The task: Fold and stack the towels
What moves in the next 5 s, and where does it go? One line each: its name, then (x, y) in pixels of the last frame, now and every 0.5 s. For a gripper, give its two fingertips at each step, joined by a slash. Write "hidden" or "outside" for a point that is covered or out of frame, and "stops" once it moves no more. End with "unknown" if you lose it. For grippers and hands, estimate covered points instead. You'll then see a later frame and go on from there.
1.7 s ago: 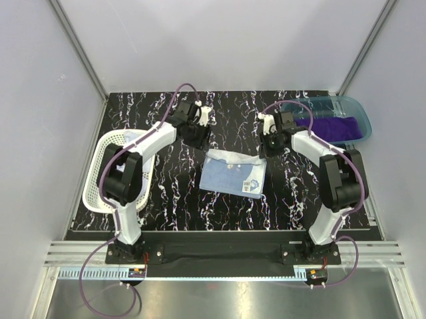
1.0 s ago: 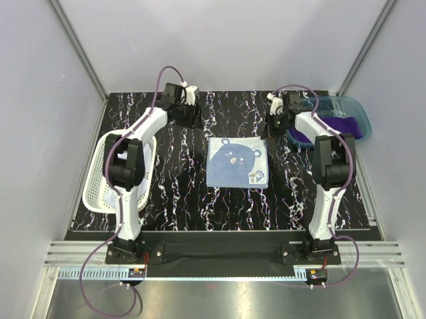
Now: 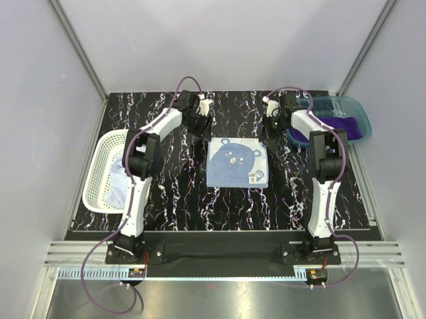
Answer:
blue bear-print towel: (237, 163) (237, 163) (237, 164) (236, 165) (235, 168) (235, 173) stops
robot's left gripper: (204, 137)/(211, 140) (207, 138)/(213, 140) (209, 142)/(209, 142) (207, 140)/(207, 140) (206, 149)/(206, 149) (207, 171)/(207, 171) (207, 178)/(207, 178) (203, 178)/(210, 180) (205, 184)/(211, 185) (203, 171)/(212, 172) (189, 155)/(200, 158)
robot's right gripper: (260, 141)/(260, 141) (259, 141)/(259, 141) (260, 141)/(260, 141) (262, 142)/(262, 142) (263, 148)/(263, 148) (265, 162)/(265, 162) (265, 174)/(265, 174) (264, 169)/(267, 169) (260, 181)/(262, 181) (260, 168)/(272, 170) (257, 173)/(266, 176)

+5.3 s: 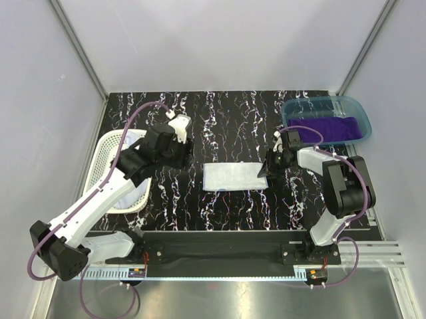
blue bear-print towel: (236, 176) (240, 165) (255, 139) (289, 120) (310, 118) (323, 122) (325, 126) stops
pale lavender towel: (130, 171) (130, 171) (130, 171) (130, 171) (130, 171) (130, 171) (130, 171) (130, 171) (128, 159) (167, 132) (220, 187)
robot's left gripper: (182, 155)/(194, 159) (174, 158)/(186, 162) (171, 158)/(184, 162) (173, 159)/(186, 164) (175, 162)/(189, 167) (176, 159)/(190, 164) (153, 146)/(173, 147) (112, 160)/(128, 151) (124, 154)/(124, 154) (170, 107)/(170, 107) (197, 183)/(204, 182)
robot's right gripper: (259, 176)/(262, 177) (261, 165)/(261, 165) (273, 128)/(273, 128) (312, 114)/(312, 114) (336, 111)/(336, 111) (341, 111)/(356, 119) (323, 103)/(341, 110) (260, 118)/(279, 119) (259, 120)/(276, 120) (270, 112)/(290, 115) (261, 159)/(279, 163)

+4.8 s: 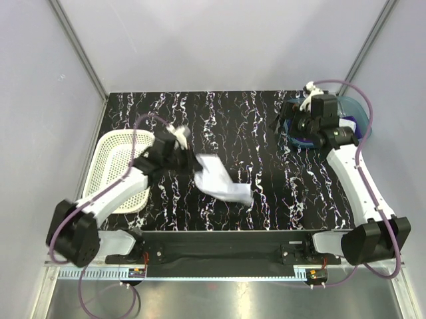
pale lavender towel: (220, 181) (220, 192) (220, 197) (220, 196) (221, 195) (220, 193) (219, 192) (218, 191) (218, 189) (218, 188) (220, 174)
robot's left gripper: (201, 167)/(203, 167) (184, 179)/(195, 178) (210, 194)/(219, 200) (201, 191)/(213, 199) (201, 179)/(213, 185) (202, 171)/(212, 176) (202, 165)/(211, 168) (206, 166)/(206, 166) (201, 160)/(201, 160) (202, 160)/(202, 160) (202, 157)/(202, 157)
robot's right gripper: (271, 127)/(291, 130) (247, 178)/(260, 179) (242, 183)/(252, 183) (242, 177)/(252, 176) (239, 178)/(249, 177) (232, 181)/(240, 179) (230, 188)/(237, 186) (233, 193)/(240, 191) (234, 192)/(240, 190) (236, 188)/(239, 187) (242, 182)/(242, 182)

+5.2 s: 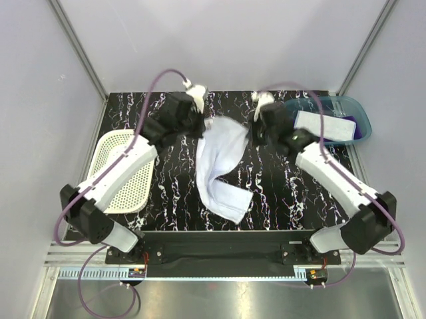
pale lavender towel: (221, 166) (226, 126) (232, 147) (232, 155) (230, 153) (228, 151) (229, 154) (230, 161) stops
robot's left gripper: (204, 129)/(204, 129) (194, 111)/(194, 111) (198, 122)/(198, 122) (199, 103)/(199, 103) (195, 99)/(195, 99) (198, 115)/(198, 115) (197, 138)/(197, 138) (203, 159)/(203, 159) (193, 174)/(199, 175) (194, 167)/(200, 167) (194, 148)/(198, 148)
robot's right gripper: (248, 136)/(248, 136) (284, 115)/(284, 115) (287, 120)/(287, 120) (261, 94)/(261, 94) (245, 95)/(245, 95) (247, 109)/(247, 109) (251, 130)/(251, 130) (255, 146)/(255, 146) (262, 161)/(270, 157) (255, 160)/(262, 159) (255, 174)/(262, 175)

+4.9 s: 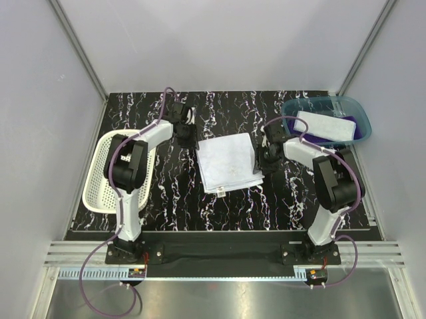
pale lavender towel: (229, 163) (229, 164) (229, 165) (229, 166) (228, 167) (228, 167) (228, 168) (227, 168) (227, 168) (226, 173) (225, 175)
robot's left gripper: (195, 148)/(199, 148) (189, 156)/(194, 156) (201, 178)/(204, 178) (201, 181)/(204, 181) (199, 185)/(202, 184) (200, 184)/(200, 184) (199, 183)/(199, 183) (200, 178)/(200, 178) (201, 179)/(201, 179) (196, 187)/(196, 187) (197, 181)/(197, 181)
robot's right gripper: (255, 172)/(262, 173) (256, 174)/(260, 175) (256, 178)/(258, 178) (255, 178)/(259, 179) (255, 181)/(261, 182) (256, 181)/(259, 182) (257, 183)/(257, 183) (256, 178)/(256, 178) (254, 178)/(254, 178) (255, 186)/(255, 186) (252, 183)/(252, 183)

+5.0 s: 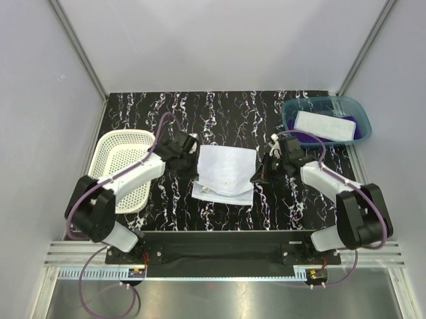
pale lavender towel: (225, 175) (223, 181) (224, 181) (224, 186) stops
robot's left gripper: (198, 179)/(198, 179) (190, 197)/(190, 197) (191, 197)/(191, 197) (192, 199)/(192, 199) (188, 205)/(194, 204) (190, 202)/(196, 202) (190, 196)/(197, 196) (196, 201)/(202, 200) (197, 200)/(203, 199) (197, 202)/(203, 201) (195, 203)/(201, 203)
robot's right gripper: (251, 181)/(251, 181) (250, 201)/(250, 201) (253, 200)/(253, 200) (255, 202)/(255, 202) (255, 206)/(256, 207) (252, 203)/(254, 204) (258, 203)/(259, 203) (250, 208)/(251, 208) (258, 205)/(259, 205) (253, 209)/(254, 209) (254, 209)/(254, 209)

